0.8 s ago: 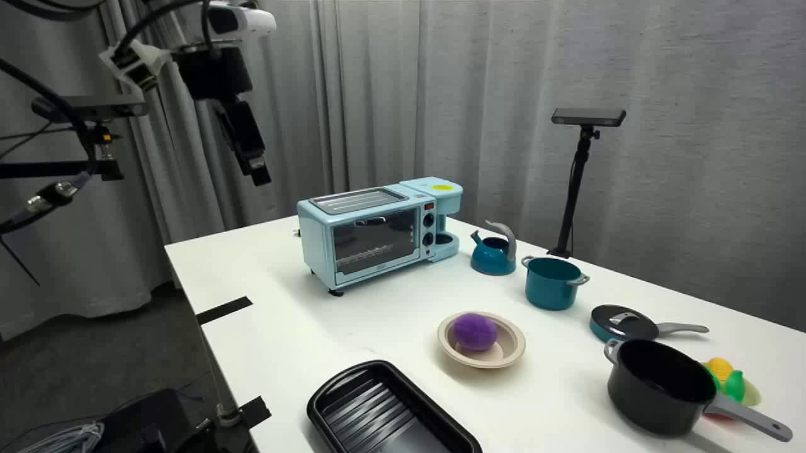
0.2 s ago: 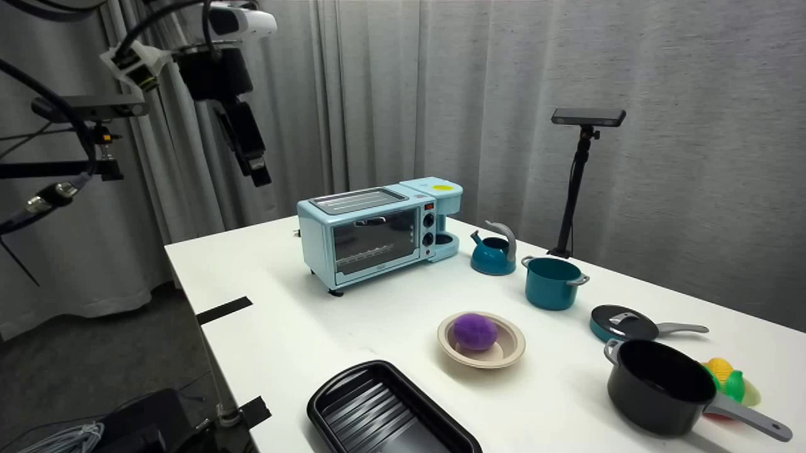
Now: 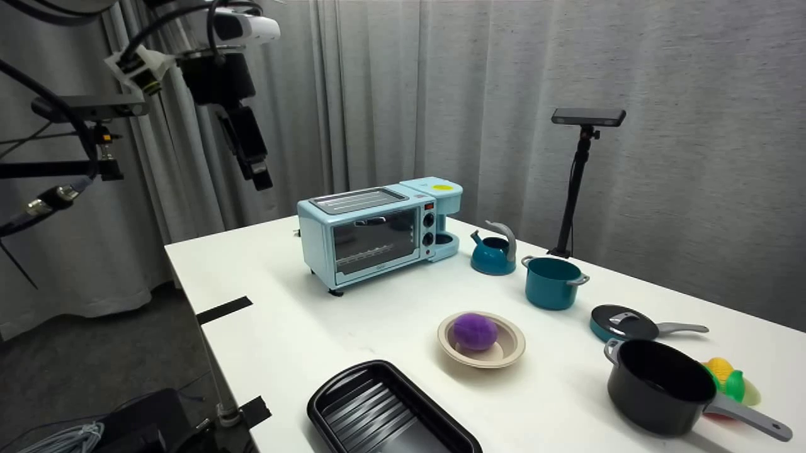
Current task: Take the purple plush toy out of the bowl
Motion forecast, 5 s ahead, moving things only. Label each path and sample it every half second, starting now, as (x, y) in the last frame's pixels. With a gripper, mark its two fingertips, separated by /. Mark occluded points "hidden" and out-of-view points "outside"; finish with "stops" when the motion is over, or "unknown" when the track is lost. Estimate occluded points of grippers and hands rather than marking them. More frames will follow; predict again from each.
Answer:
purple plush toy: (475, 332) (475, 332) (475, 332) (475, 332) (475, 332) (475, 332) (477, 330) (478, 328) (482, 309) (472, 255) (431, 250)
gripper: (266, 186)/(254, 177) (303, 223)/(287, 212) (358, 261)/(339, 248) (378, 289)/(361, 275) (418, 297)/(399, 284) (450, 310)/(430, 297) (476, 327)/(457, 313) (481, 348)/(468, 335) (487, 320)/(480, 315) (479, 256)/(475, 252) (426, 252)/(423, 247)

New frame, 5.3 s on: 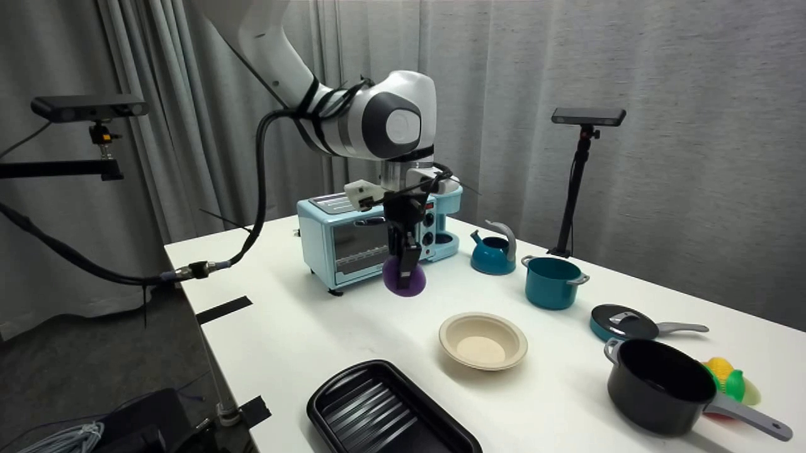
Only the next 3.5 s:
purple plush toy: (404, 277) (385, 299) (366, 322) (359, 329) stops
gripper: (403, 286)/(400, 281) (378, 336)/(375, 330) (376, 342)/(368, 324) (361, 301)/(354, 280) (365, 274)/(358, 254) (381, 252)/(371, 232) stops

